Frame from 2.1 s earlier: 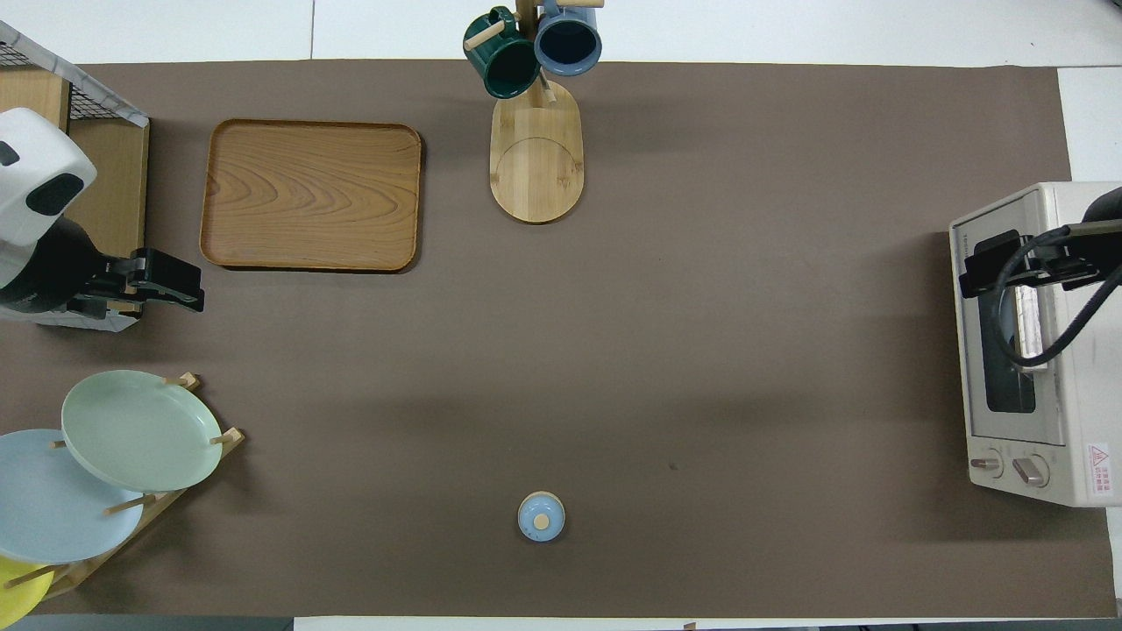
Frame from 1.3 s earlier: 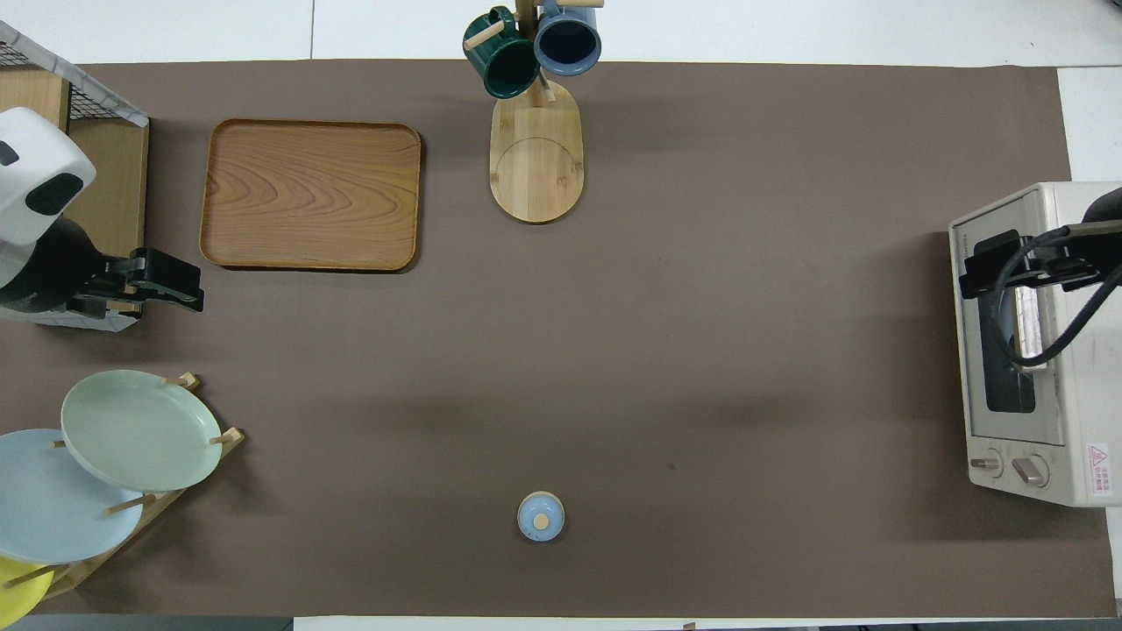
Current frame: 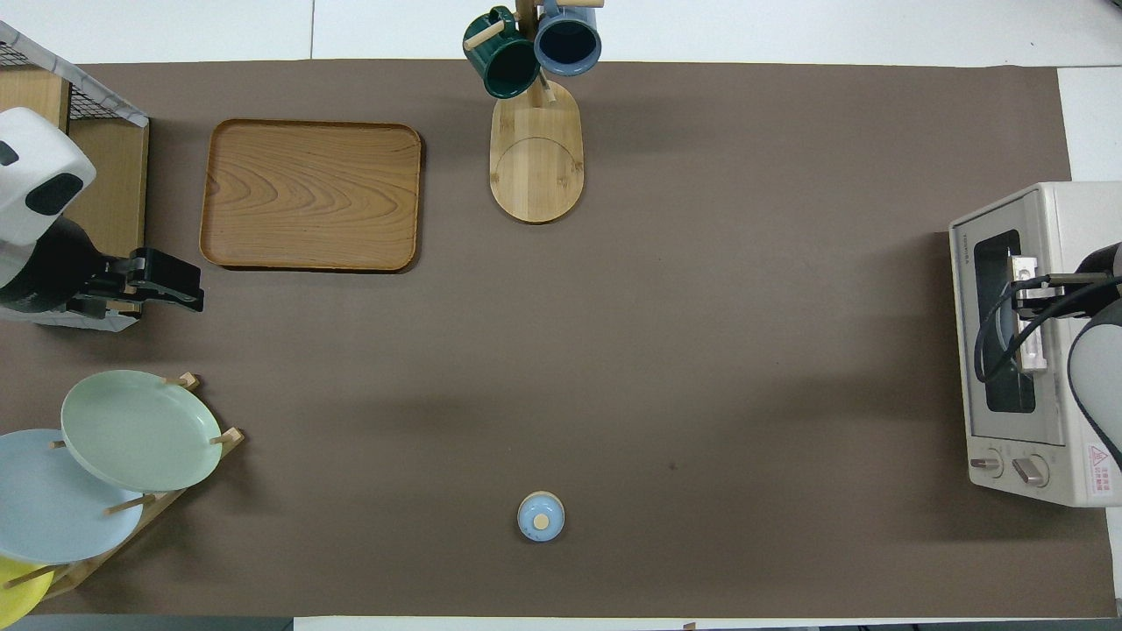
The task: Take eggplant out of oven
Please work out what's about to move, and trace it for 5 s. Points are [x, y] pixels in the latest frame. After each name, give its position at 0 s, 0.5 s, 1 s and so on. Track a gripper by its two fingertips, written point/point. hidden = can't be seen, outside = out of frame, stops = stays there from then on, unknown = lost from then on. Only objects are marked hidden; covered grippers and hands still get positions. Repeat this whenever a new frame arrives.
toaster oven door: [1006, 321] [1006, 321] [1006, 321] [1006, 321] [989, 321] [957, 322] [927, 325] [911, 327] stops
robot's right gripper: [1028, 310]/[1027, 310] [1029, 318]/[1028, 318] [1033, 322]/[1032, 322] [1030, 323]/[1029, 323] [998, 323]/[997, 323] [931, 321]/[930, 321] [871, 317]/[870, 317] [845, 319]/[844, 319] [837, 319]/[837, 319] [828, 306]/[813, 305] [896, 289]/[863, 288]

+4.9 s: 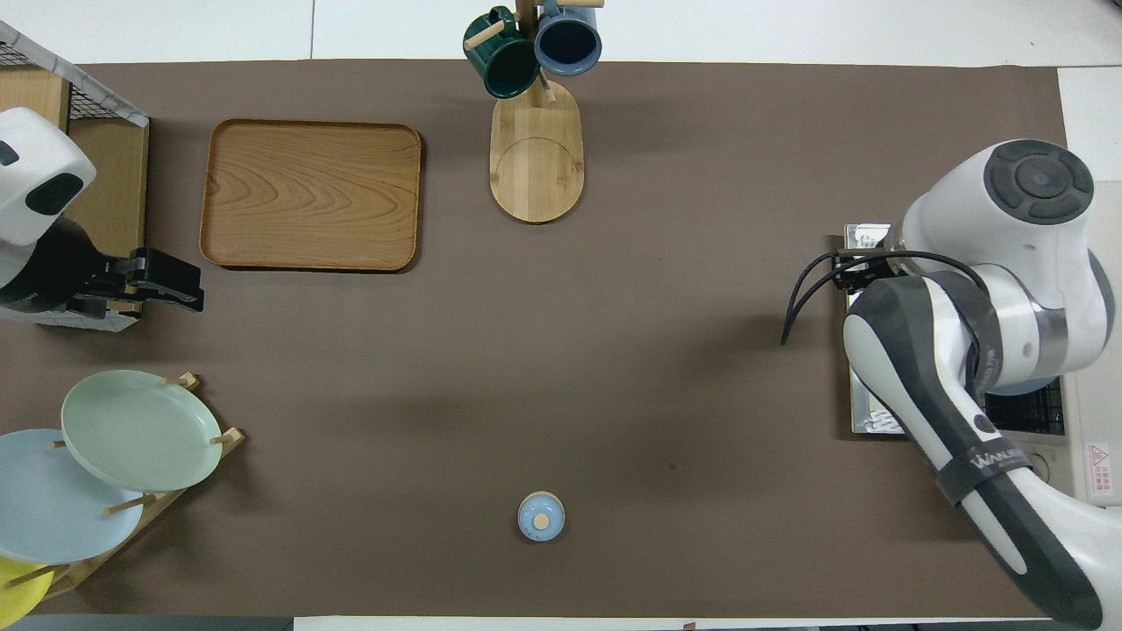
light blue plate: [1027, 324] hidden hidden hidden hidden hidden [1003, 312] [992, 307] hidden [666, 338] [539, 358]
dark purple eggplant: hidden hidden hidden hidden hidden hidden hidden hidden hidden [653, 322] [529, 344]
robot's right gripper: [886, 288]/[853, 288] [941, 294]/[908, 296] [937, 301]/[909, 304] [938, 306]/[910, 308] [944, 311]/[913, 314] [952, 316]/[925, 318] [933, 322]/[927, 322] [894, 319]/[892, 320] [752, 334]/[750, 335] [596, 363]/[594, 364] [473, 380]/[471, 381]

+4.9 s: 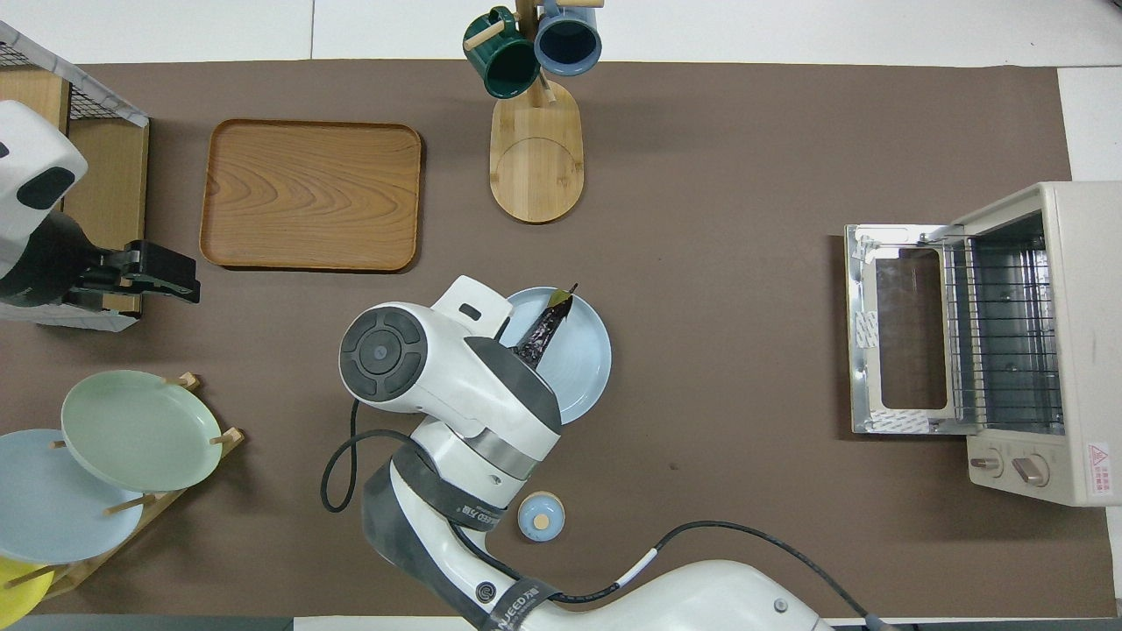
toaster oven door: [906, 328] [906, 328] [906, 328] [906, 328] [906, 328] [906, 328] [906, 328] [906, 328] [907, 328] [916, 326] [973, 323]
light blue plate: [545, 356] [521, 364] stops
dark purple eggplant: [535, 342] [509, 352] [498, 356] stops
robot's left gripper: [188, 290]/[95, 298] [179, 285]/[86, 295] [178, 274]/[85, 285] [284, 282]/[200, 281] [463, 313]/[395, 297] [499, 345]/[440, 320] [511, 362]/[455, 336] [517, 371]/[464, 346] [518, 375]/[468, 350] [512, 373]/[475, 354] [504, 368]/[481, 357]
robot's right gripper: [485, 373]/[484, 373] [457, 381]/[454, 382] [488, 342]/[466, 346] [632, 299]/[631, 299] [753, 290]/[752, 290] [792, 309]/[792, 309] [806, 322]/[805, 322] [830, 323]/[829, 323] [840, 326]/[839, 327] [854, 323]/[853, 323] [948, 312]/[947, 312]

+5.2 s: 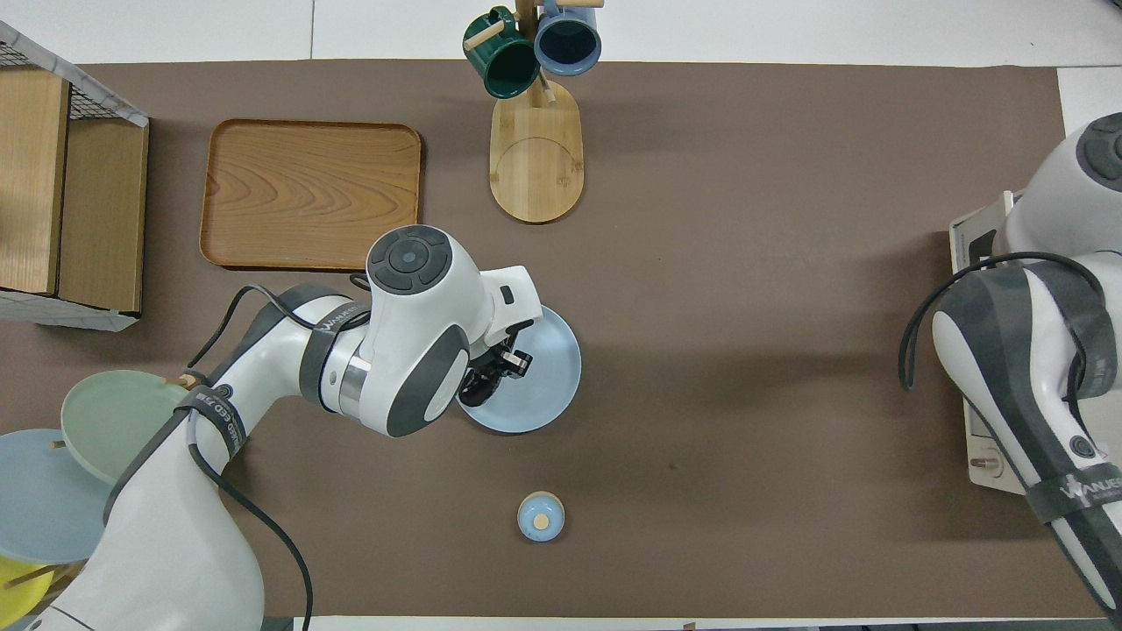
dark purple eggplant: [494, 356] [434, 300] [365, 246] [322, 224] [295, 208] [288, 199] [292, 188] stops
robot's left gripper: [504, 365]/[481, 354] [444, 305]/[419, 298] [379, 257]/[353, 255] [333, 234]/[308, 235] [305, 217]/[280, 219] [307, 205]/[283, 207] [308, 197]/[276, 199] [272, 185]/[206, 194] [185, 235]/[100, 247] [173, 306]/[82, 318] [179, 315]/[84, 326]
robot's right gripper: [996, 309]/[995, 310] [1047, 314]/[1046, 314] [1039, 297]/[1038, 297] [1050, 290]/[1000, 298] [1061, 269]/[966, 290] [1068, 278]/[972, 294] [1084, 278]/[988, 292] stops

